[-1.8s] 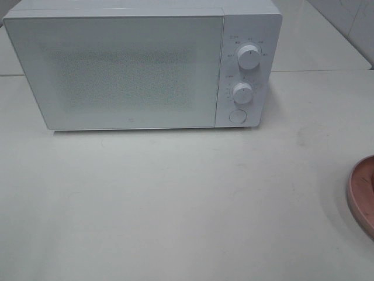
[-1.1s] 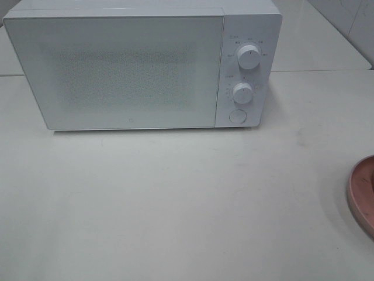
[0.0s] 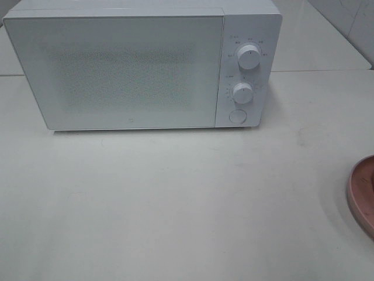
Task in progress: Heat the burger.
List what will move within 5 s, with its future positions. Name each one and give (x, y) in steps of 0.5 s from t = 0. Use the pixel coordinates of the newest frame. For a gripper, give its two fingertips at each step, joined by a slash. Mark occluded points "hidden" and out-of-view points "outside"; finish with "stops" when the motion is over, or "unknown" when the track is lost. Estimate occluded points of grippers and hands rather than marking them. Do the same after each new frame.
black robot gripper: outside outside (327, 70)/(331, 68) (308, 75)/(312, 73) (284, 80)/(288, 78) (261, 87)/(266, 86) (248, 114)/(252, 113) (250, 112)/(255, 111) (259, 109)/(262, 110) (262, 116)/(264, 120) (254, 126)/(255, 130)

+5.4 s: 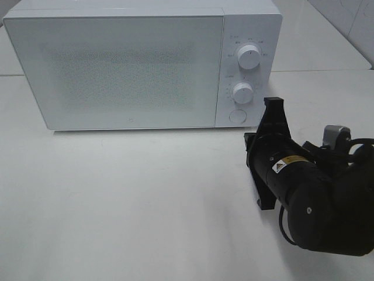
white microwave door: (122, 73) (122, 73) (122, 73) (122, 73) (122, 73) (122, 73) (108, 96) (83, 121) (74, 129) stops
black robot gripper: (247, 134)/(248, 138) (243, 118)/(244, 122) (240, 117)/(241, 121) (238, 116)/(239, 120) (237, 115)/(237, 119) (236, 114)/(236, 118) (236, 113)/(237, 117) (236, 113)/(237, 117) (237, 114)/(238, 119) (239, 122)/(243, 125) (248, 144)/(259, 145)

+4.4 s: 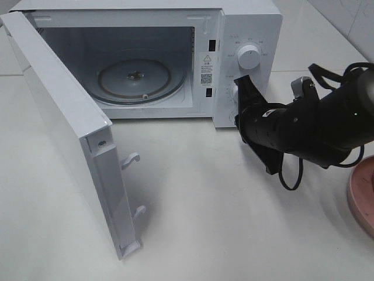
black robot gripper: (238, 117)/(240, 121) (246, 139)/(256, 141) (254, 161)/(272, 160) (293, 186)/(317, 180) (340, 202)/(365, 192) (352, 217)/(373, 204) (351, 230)/(373, 215) (342, 239)/(373, 219) (346, 241)/(369, 224) (360, 235)/(367, 228) (364, 229)/(369, 222)

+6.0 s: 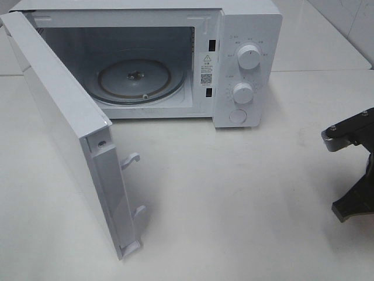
pink plate: hidden hidden (373, 167) (363, 161) (334, 157) (304, 153) (277, 150) (262, 142) (252, 138) (249, 136) (248, 130)
burger: hidden hidden (373, 138) (353, 132) (319, 131) (285, 130) (253, 130) (235, 124) (224, 119) (223, 116) (224, 111)
black robot gripper: (373, 211)/(373, 205) (373, 207)/(373, 201) (373, 198)/(373, 191) (363, 188)/(367, 181) (344, 185)/(347, 177) (325, 181)/(327, 174) (308, 178)/(309, 170) (301, 169)/(302, 161) (297, 163)/(299, 155) (297, 157)/(300, 149) (300, 148)/(303, 140)

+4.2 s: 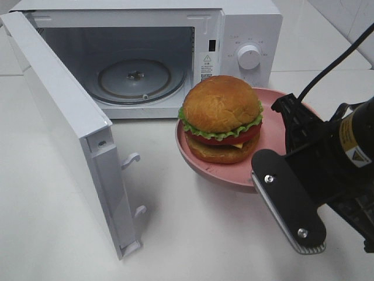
pink plate: (249, 139) (248, 134) (248, 128) (231, 122) (200, 114) (176, 104) (154, 99) (141, 94) (131, 86) (129, 78) (131, 69)
burger: (221, 119) (223, 114) (225, 109) (209, 101) (181, 95) (159, 87) (137, 83) (125, 78) (117, 71) (114, 63) (113, 54)
black robot gripper: (296, 163)/(298, 155) (299, 153)/(301, 145) (302, 144)/(304, 136) (283, 139)/(285, 131) (249, 129)/(251, 121) (223, 118)/(225, 111) (197, 112)/(199, 105) (181, 106)/(183, 100) (167, 98)/(170, 92) (158, 92)/(160, 86) (153, 84)/(154, 79)

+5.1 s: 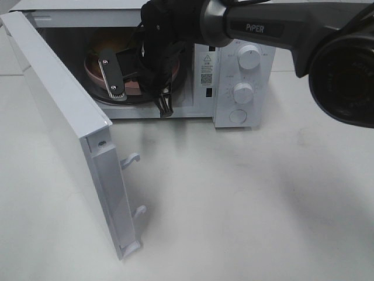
black robot gripper: (152, 83)/(154, 77) (153, 86)/(155, 78) (155, 89)/(157, 79) (159, 92)/(161, 78) (174, 95)/(175, 73) (198, 105)/(198, 80) (225, 131)/(234, 110) (253, 156)/(270, 140) (280, 181)/(306, 170) outside outside

